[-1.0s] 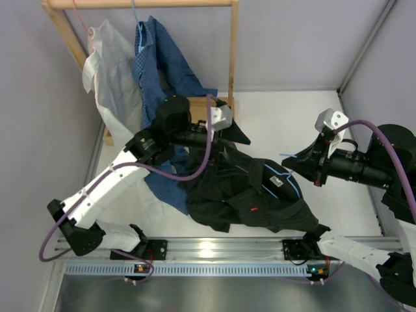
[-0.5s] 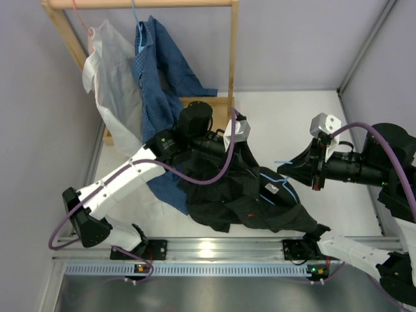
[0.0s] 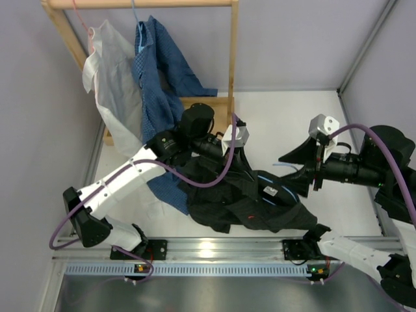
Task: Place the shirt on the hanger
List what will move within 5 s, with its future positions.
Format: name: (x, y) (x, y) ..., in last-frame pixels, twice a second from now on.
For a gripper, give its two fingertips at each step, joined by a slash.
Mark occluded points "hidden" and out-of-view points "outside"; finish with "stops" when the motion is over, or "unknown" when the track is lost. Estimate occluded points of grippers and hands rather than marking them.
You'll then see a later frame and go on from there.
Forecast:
black pinstriped shirt: (242, 194) (237, 193) (235, 195) (247, 193) (265, 177) (255, 131) (232, 109) (225, 124) (222, 121) (222, 126) (222, 127)
light blue hanger: (276, 186) (266, 174) (266, 175) (271, 162) (282, 129) (263, 61) (236, 35) (219, 45) (220, 32) (217, 40) (218, 41)
robot's left gripper: (255, 179)/(255, 180) (240, 168)/(240, 169) (238, 173)/(238, 173) (241, 161)/(241, 162) (201, 104)/(217, 123) (128, 144)/(155, 149) (104, 157)/(132, 153) (78, 169)/(103, 153) (80, 169)/(104, 153) (76, 173)/(99, 155) (89, 167)/(114, 154)
robot's right gripper: (273, 179)/(278, 160) (309, 205)/(323, 181) (289, 207)/(293, 183) (283, 186)/(284, 184) (296, 162)/(297, 161) (282, 74)/(283, 73) (227, 89)/(228, 89) (216, 76)/(217, 76) (214, 49)/(215, 49) (204, 63)/(213, 64) (224, 77)/(255, 75)

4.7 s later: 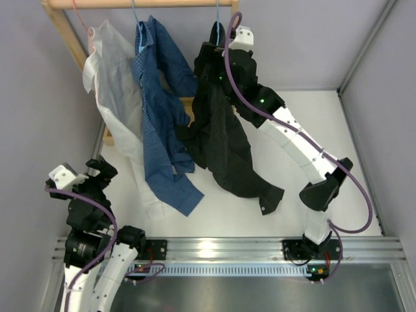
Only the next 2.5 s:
robot's left gripper: (76, 173)/(99, 155) (101, 165)/(127, 156) (104, 165)/(131, 158) (106, 171)/(133, 165) stops
robot's right gripper: (195, 61)/(223, 64) (279, 102)/(311, 104) (324, 151)/(355, 156) (317, 153)/(349, 158) (308, 156)/(340, 159) (305, 155)/(336, 158)

